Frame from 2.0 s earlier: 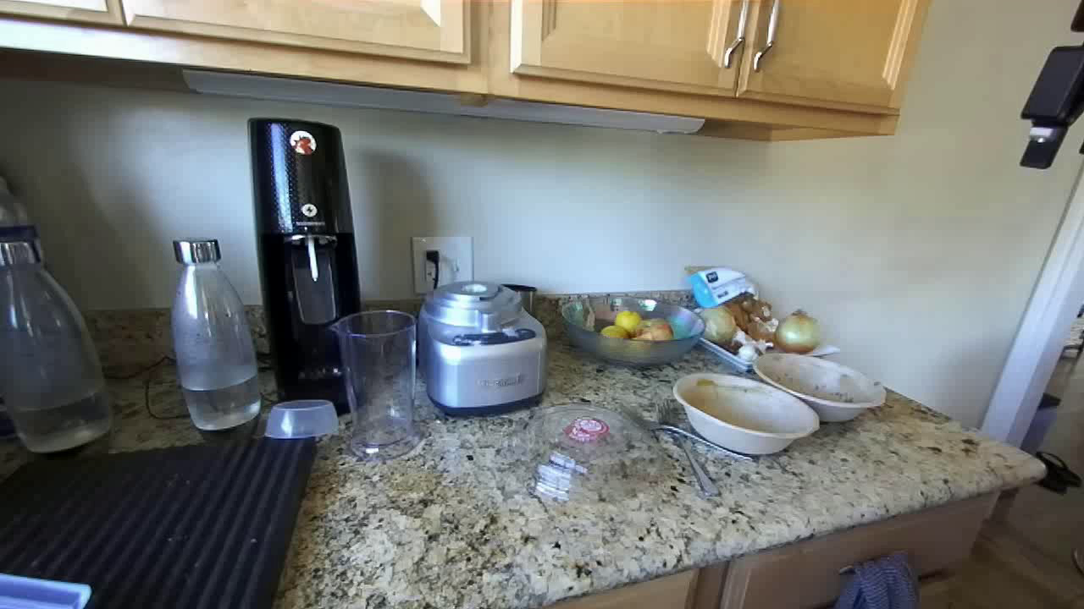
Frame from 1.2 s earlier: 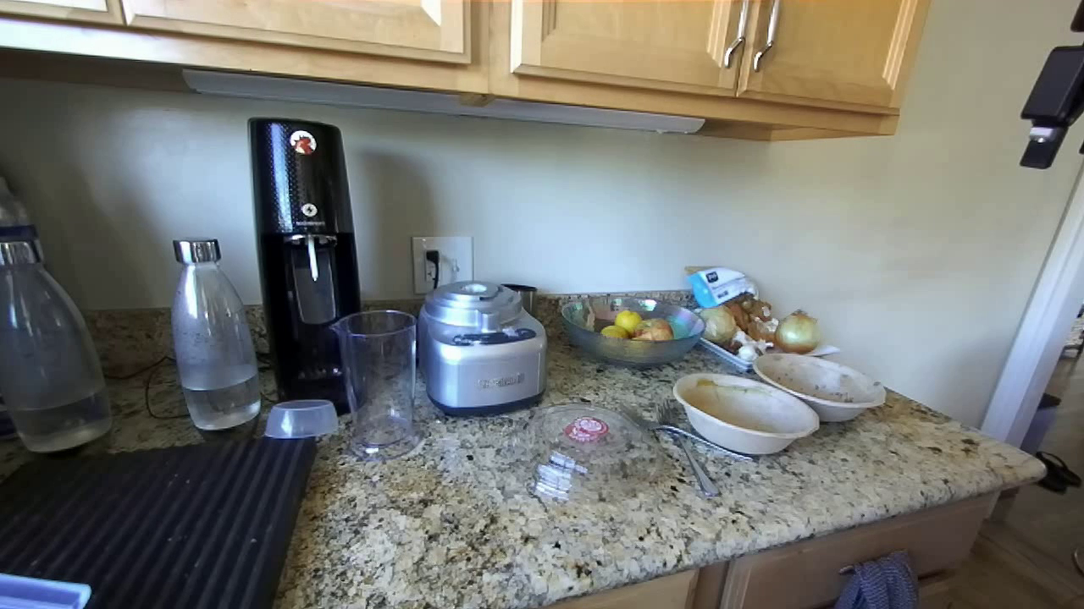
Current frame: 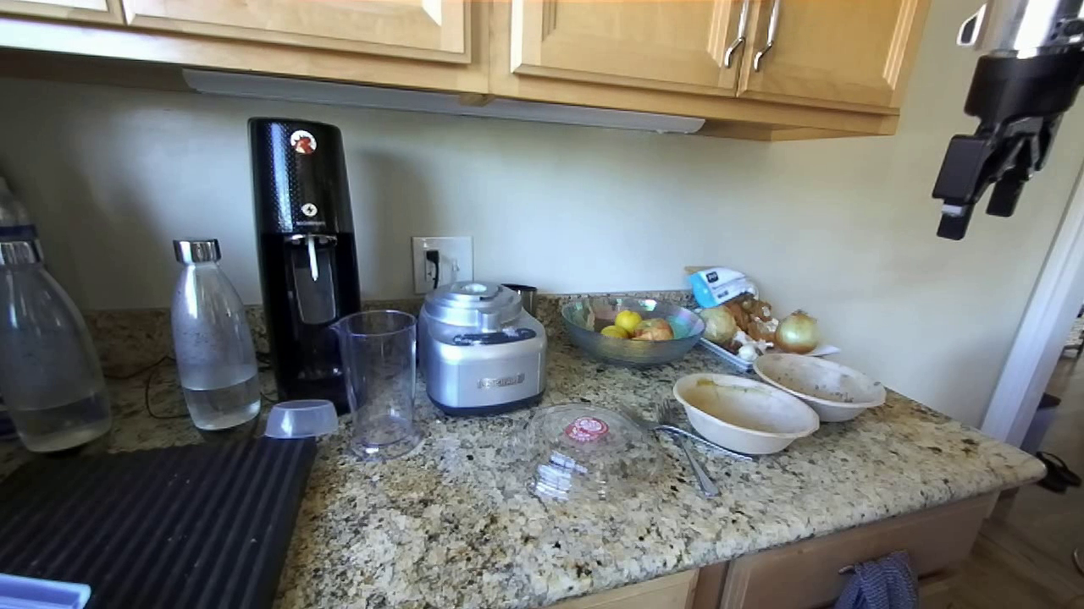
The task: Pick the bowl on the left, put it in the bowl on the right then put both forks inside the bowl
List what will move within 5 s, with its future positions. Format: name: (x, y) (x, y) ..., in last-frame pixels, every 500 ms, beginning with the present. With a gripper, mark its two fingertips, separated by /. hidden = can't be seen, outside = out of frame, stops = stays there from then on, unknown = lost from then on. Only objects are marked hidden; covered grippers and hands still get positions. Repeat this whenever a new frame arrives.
gripper: (996, 212)/(952, 232) (937, 264)/(898, 291) (935, 272)/(897, 299) (904, 302)/(871, 333) (845, 352)/(815, 387) (830, 365)/(802, 402) (816, 388)/(794, 429) (782, 403)/(764, 448) (761, 424)/(750, 452) (746, 438)/(744, 445) (734, 416)/(733, 420)

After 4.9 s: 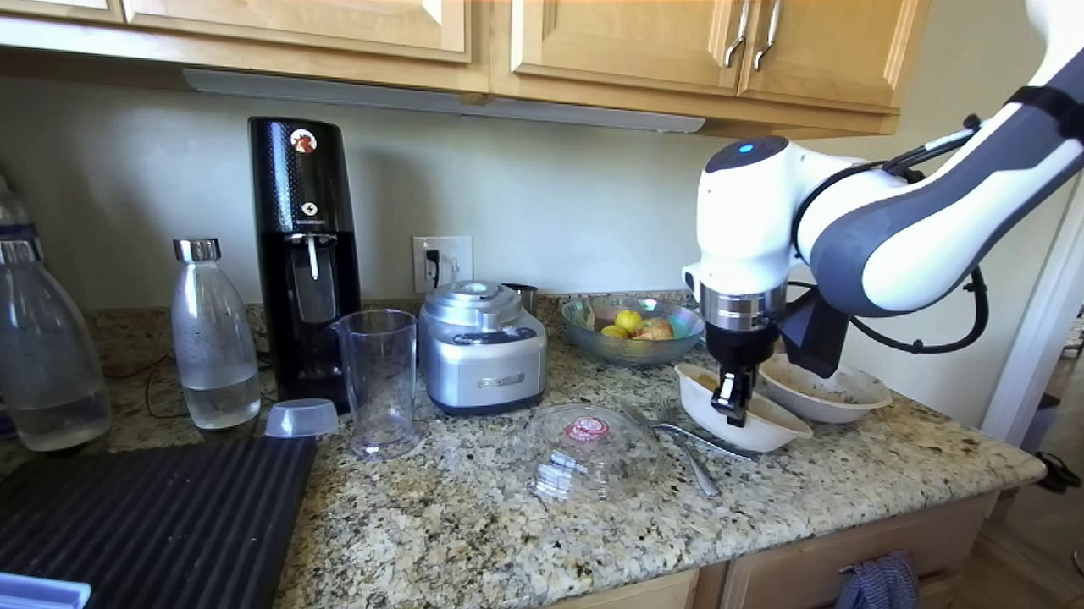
white paper bowl with brown stain: (740, 408) (721, 375) (733, 335) (788, 318) (841, 338) (851, 360) (844, 371) (826, 376) (822, 381) stops
gripper: (736, 420)/(734, 423) (721, 391)/(720, 395) (734, 351)/(733, 355) (779, 332)/(777, 336) (832, 350)/(830, 353) (844, 375)/(842, 379) (829, 384)/(827, 387) (811, 387)/(809, 390) (811, 380)/(803, 395) (807, 353)/(788, 388) (798, 348)/(771, 387)

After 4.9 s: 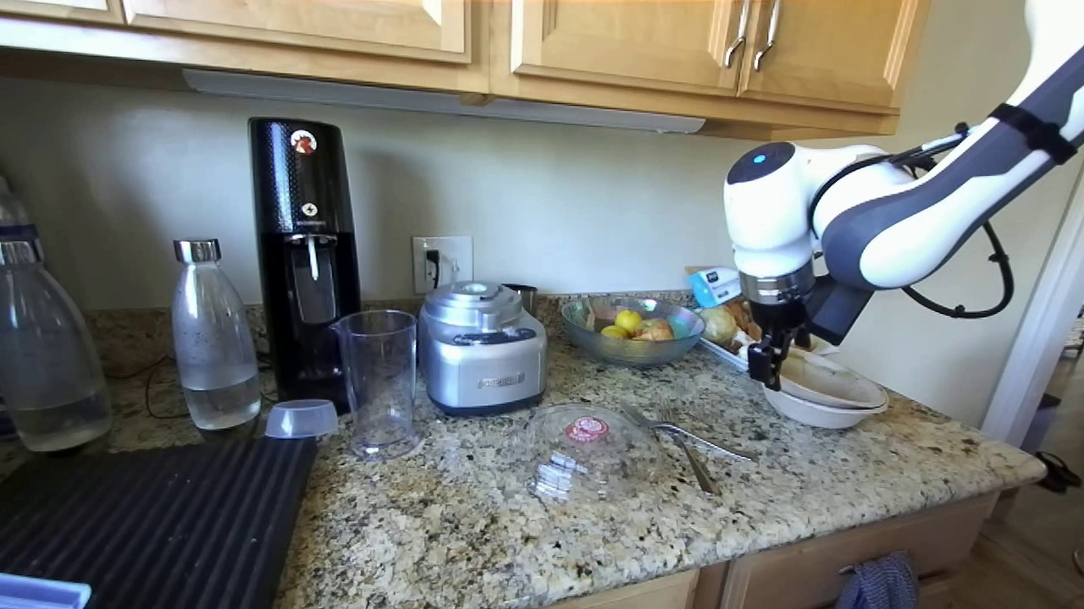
gripper: (799, 347)/(773, 386) (787, 353)/(758, 389) (763, 370)/(743, 405) (750, 398)/(738, 433) (745, 404)/(735, 438) (734, 409)/(722, 443) (710, 416)/(699, 442) (701, 424)/(694, 441) (696, 427)/(690, 442) (689, 436)/(688, 439) (689, 435)/(688, 438)

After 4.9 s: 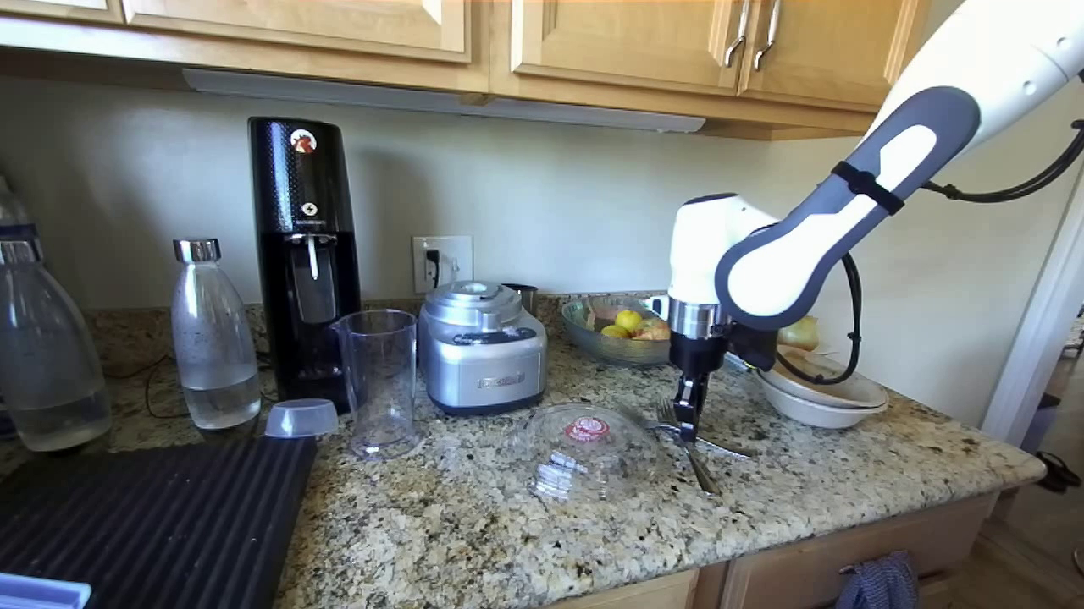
silver fork: (686, 433) (678, 417) (689, 386) (696, 386) (721, 367) (748, 348) (774, 328) (838, 341) (845, 359) (848, 378) (838, 384)
gripper: (689, 435)/(688, 439) (682, 419)/(681, 422) (695, 390)/(693, 393) (701, 387)/(700, 390) (702, 385)/(700, 388) (730, 358)/(728, 361) (771, 328)/(769, 331) (835, 340)/(832, 343) (865, 362)/(862, 364) (855, 384)/(852, 387) (837, 385)/(834, 387)

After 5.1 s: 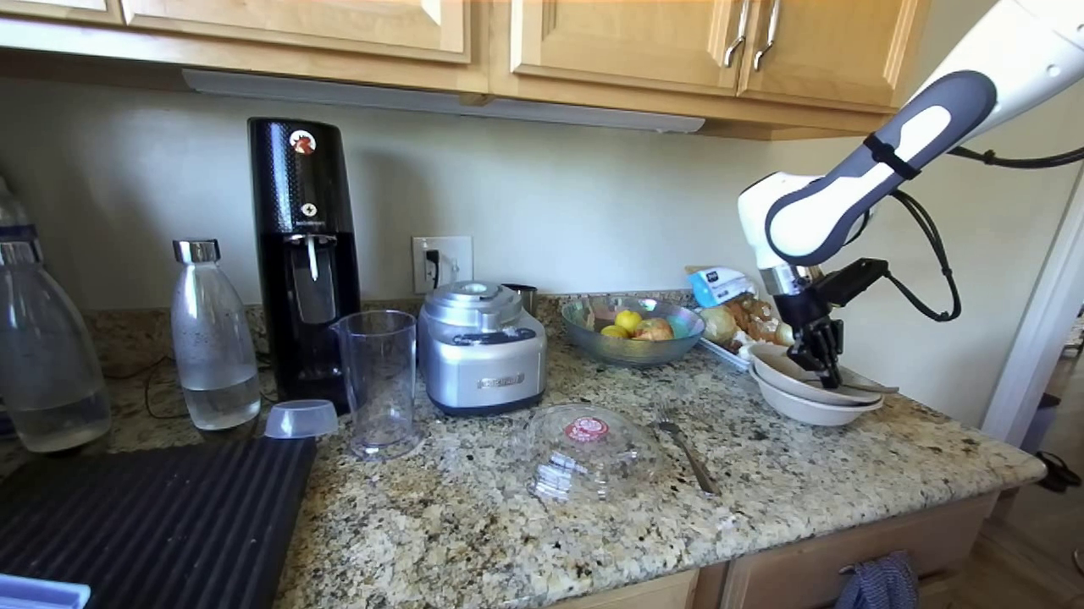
gripper: (835, 384)/(832, 387) (831, 366)/(817, 379) (823, 327)/(797, 349) (796, 306)/(765, 327) (758, 328)/(716, 346) (749, 345)/(704, 360) (746, 352)/(700, 366) (736, 382)/(684, 391) (726, 417)/(673, 422) (714, 434)/(664, 437) (696, 439)/(670, 440)

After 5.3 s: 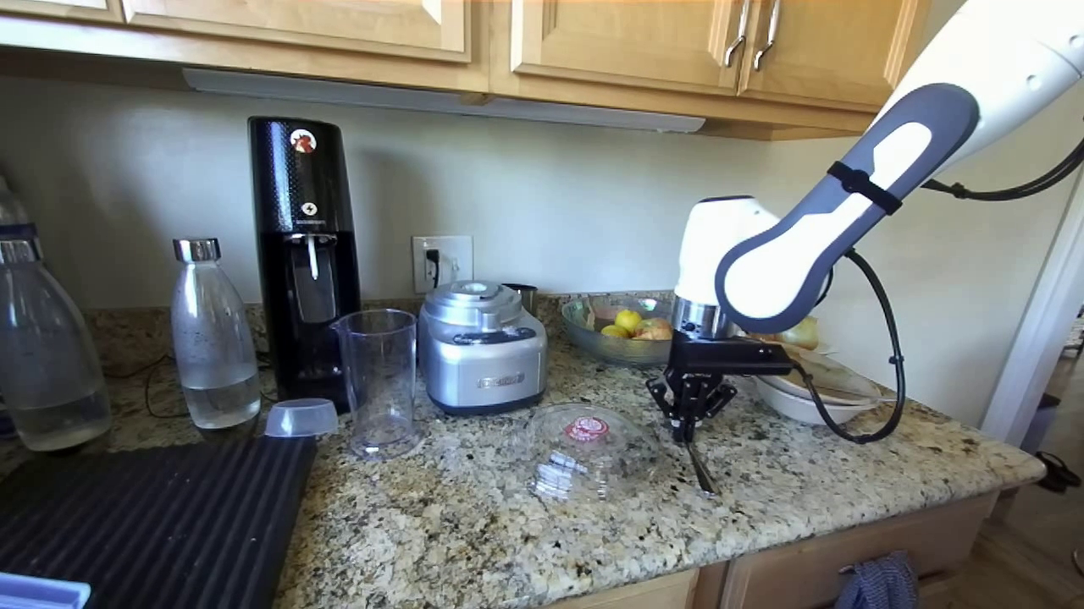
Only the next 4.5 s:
silver fork: (689, 448) (691, 437) (694, 411) (698, 368) (730, 404) stops
gripper: (686, 439)/(678, 439) (685, 436)/(680, 436) (689, 403)/(685, 403) (708, 344)/(704, 344) (724, 337)/(720, 337) (731, 373)/(715, 375) (743, 381)/(698, 377) (757, 399)/(702, 390) (751, 415)/(702, 405) (732, 417)/(709, 411)

